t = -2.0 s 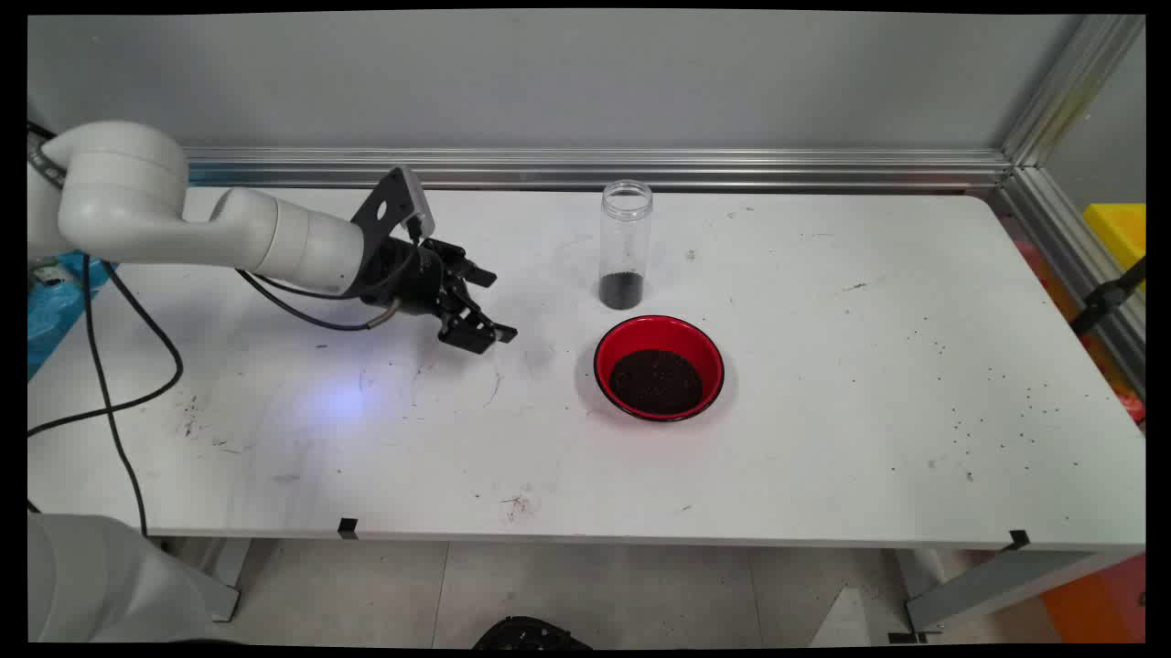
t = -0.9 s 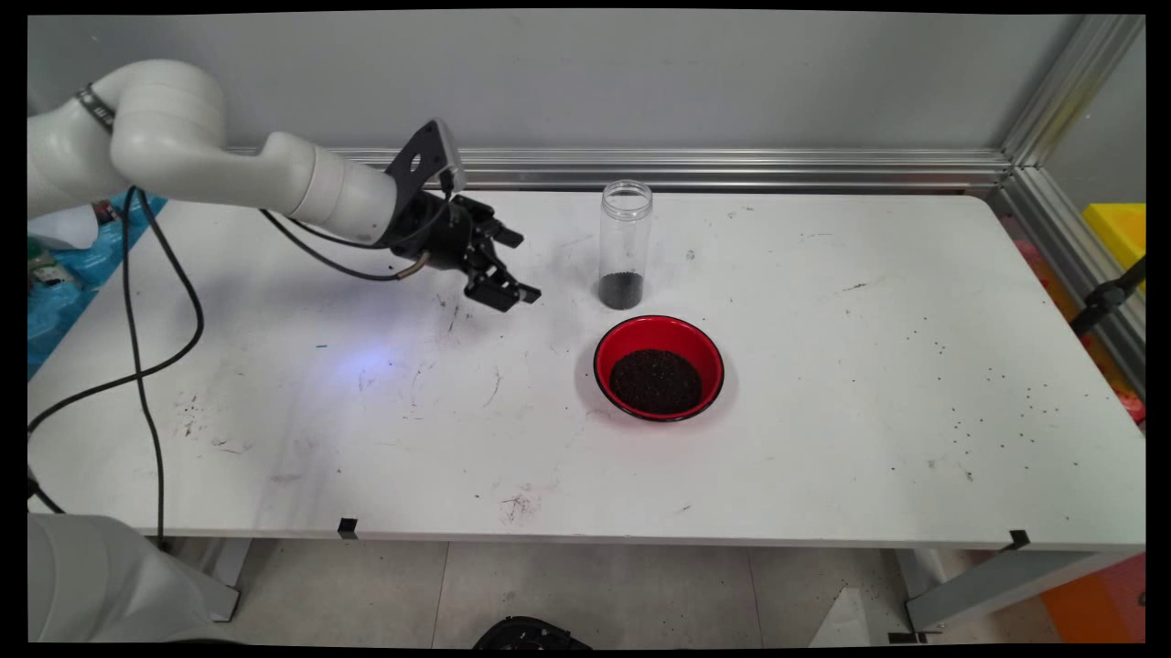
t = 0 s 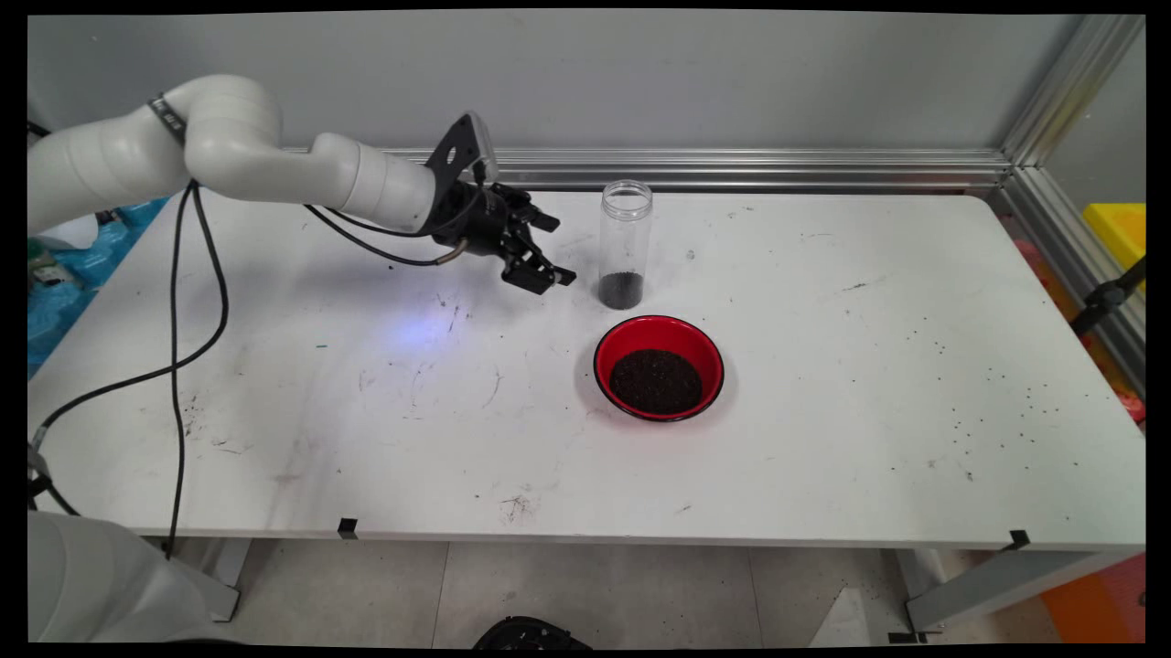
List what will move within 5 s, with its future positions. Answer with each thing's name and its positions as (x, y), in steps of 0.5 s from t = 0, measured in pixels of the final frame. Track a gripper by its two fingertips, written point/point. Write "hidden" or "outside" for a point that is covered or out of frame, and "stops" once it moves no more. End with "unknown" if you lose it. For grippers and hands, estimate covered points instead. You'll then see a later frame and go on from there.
clear plastic jar: (624, 245) (624, 245) (624, 245) (624, 245) (624, 245) (625, 245) (621, 246) (612, 242) (602, 226) (598, 208) (604, 197)
dark granules: (620, 291) (620, 291) (620, 291) (620, 291) (620, 291) (622, 291) (619, 291) (609, 288) (599, 271) (594, 251) (598, 232)
black robot gripper: (573, 278)/(558, 225) (590, 286)/(577, 233) (599, 291)/(588, 241) (608, 296)/(599, 248) (618, 299)/(609, 254) (627, 297)/(618, 262) (626, 294)/(617, 267) (616, 291)/(607, 262) (604, 278)/(597, 245) (598, 261)/(592, 223) (598, 249)/(597, 201)

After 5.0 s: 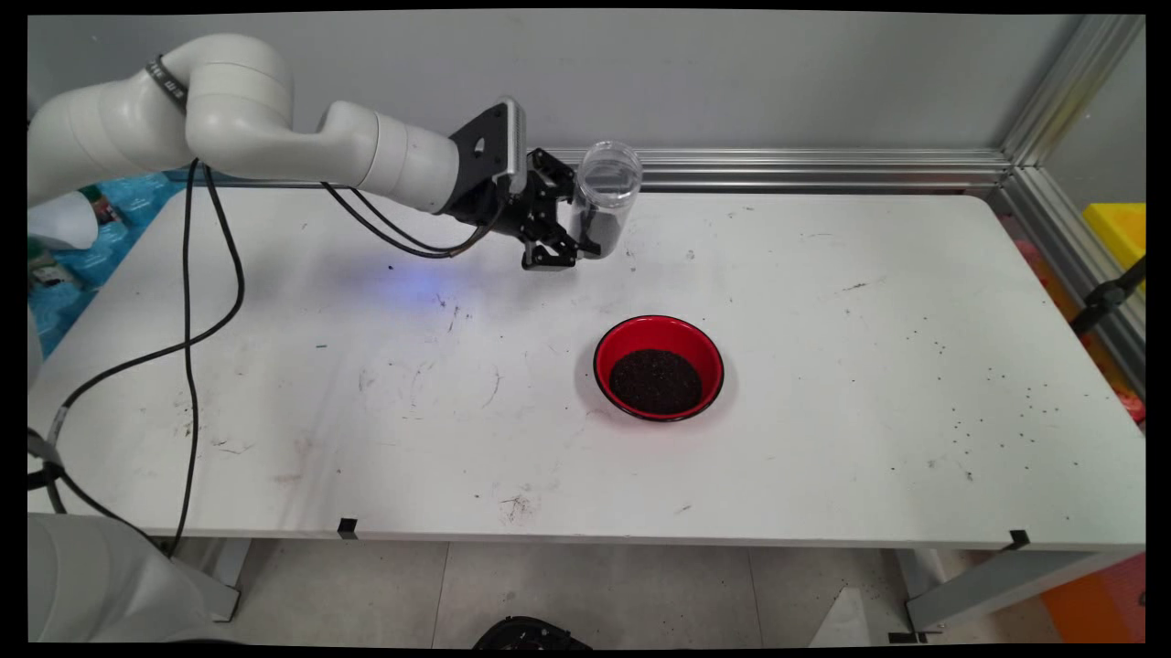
clear plastic jar: (604, 197) (615, 204) (623, 225) (621, 238) (627, 238) (637, 239) (653, 242) (666, 246) (679, 251) (692, 255) (701, 260)
dark granules: (598, 232) (609, 217) (617, 218) (616, 217) (622, 212) (634, 212) (651, 221) (664, 247) (677, 272) (683, 297) (678, 335)
black robot gripper: (598, 249)/(597, 201) (605, 243)/(607, 189) (611, 239)/(622, 189) (610, 233)/(628, 191) (614, 220)/(635, 189) (627, 210)/(650, 187) (644, 203)/(670, 185) (667, 202)/(689, 188) (690, 202)/(707, 191) (707, 205)/(722, 201) (716, 205)/(734, 210)

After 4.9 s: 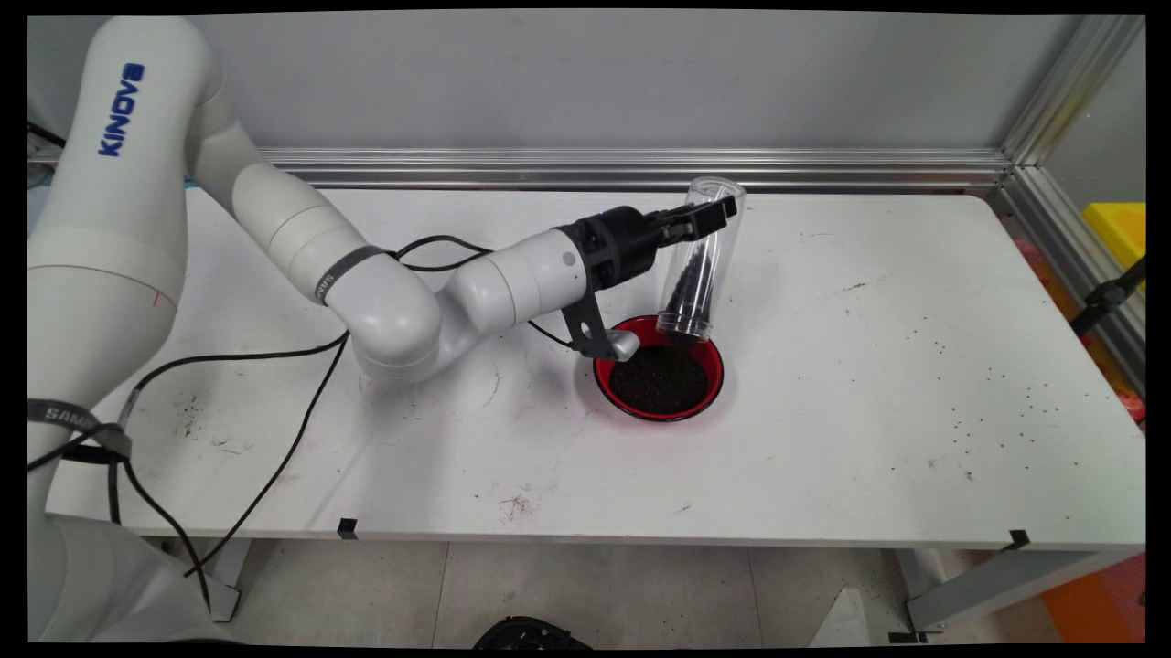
clear plastic jar: (701, 260) (701, 266) (702, 273) (699, 278) (697, 280) (694, 273) (684, 250) (667, 237) (661, 211) (654, 164) (606, 158)
dark granules: (679, 331) (670, 357) (666, 368) stops
black robot gripper: (715, 205)/(734, 208) (718, 209)/(738, 218) (719, 214)/(742, 227) (715, 218)/(739, 232) (715, 219)/(741, 234) (710, 214)/(736, 227) (701, 196)/(717, 194) (667, 184)/(690, 171) (648, 177)/(673, 143) (636, 161)/(655, 102) (601, 188)/(604, 125)

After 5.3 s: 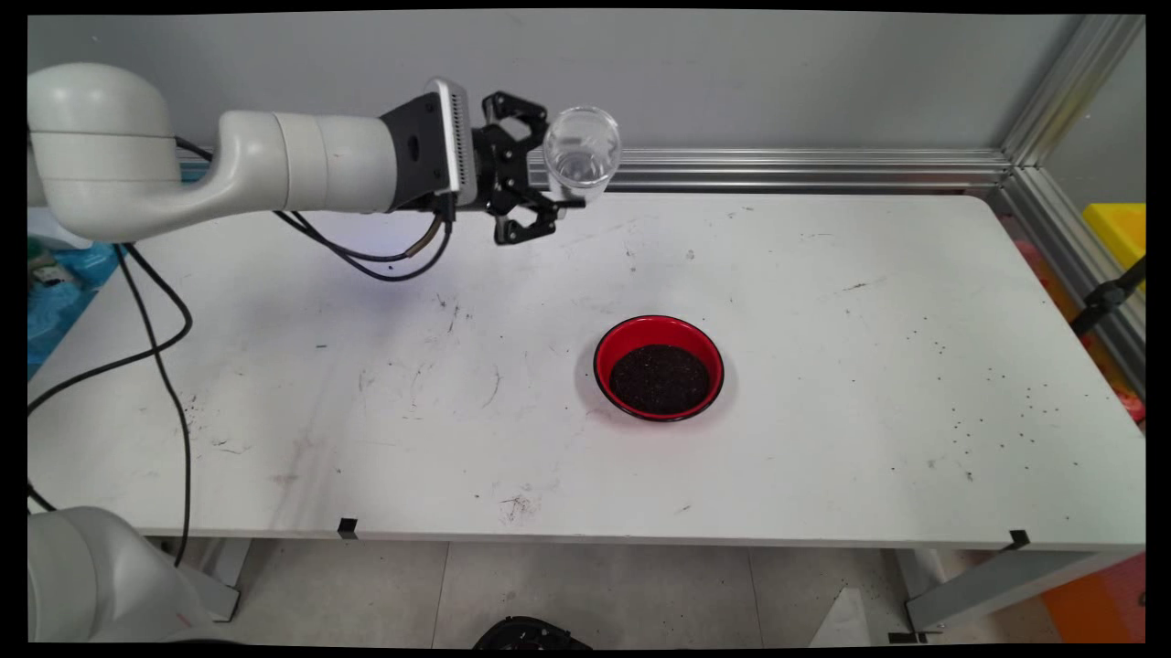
clear plastic jar: (580, 155) (560, 176) (540, 196) (528, 212) (551, 211) (574, 211) (594, 216) (608, 226) (615, 233) stops
black robot gripper: (582, 203)/(576, 137) (566, 230)/(556, 173) (550, 258)/(536, 209) (542, 279)/(524, 237) (563, 275)/(547, 234) (584, 271)/(570, 232) (603, 274)/(590, 236) (616, 282)/(603, 247) (624, 286)/(611, 253) stops

